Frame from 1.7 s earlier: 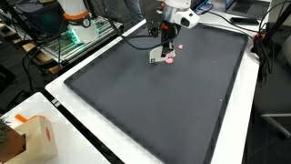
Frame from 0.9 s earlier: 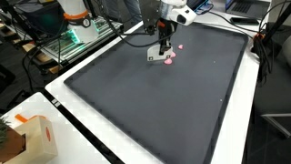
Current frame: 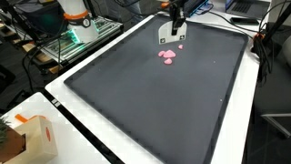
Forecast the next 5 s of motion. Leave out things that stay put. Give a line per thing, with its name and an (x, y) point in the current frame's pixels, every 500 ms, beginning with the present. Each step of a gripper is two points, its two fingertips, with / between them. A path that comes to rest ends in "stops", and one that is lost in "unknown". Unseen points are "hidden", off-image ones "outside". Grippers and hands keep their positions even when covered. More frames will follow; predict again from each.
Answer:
white dough scraper: (172, 33) (179, 20) (183, 17) (186, 21) (188, 24) (189, 26) (190, 29) (190, 29) (191, 29) (191, 30) (191, 32)
gripper: (174, 35)/(174, 35) (181, 22)/(181, 22) (184, 20)/(184, 20) (186, 25)/(186, 25) (191, 28)/(190, 28) (191, 31)/(191, 31) (190, 32)/(190, 32) (190, 32)/(190, 31) (190, 31)/(190, 31) (190, 33)/(190, 33) (191, 35)/(191, 35)

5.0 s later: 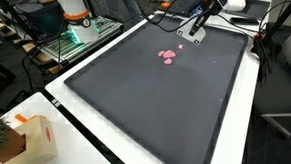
white dough scraper: (191, 32) (191, 37) (186, 40) (178, 44) (172, 46) (167, 48) (162, 49) (161, 47) (159, 44) (162, 37) (167, 26)
gripper: (191, 35)/(191, 35) (190, 39)/(190, 39) (185, 43)/(185, 43) (177, 47)/(178, 47) (171, 50)/(172, 49) (165, 52)/(165, 51) (160, 53)/(161, 53) (157, 55)/(158, 54) (158, 50)/(158, 49) (163, 41)/(163, 40) (168, 29)/(169, 28)

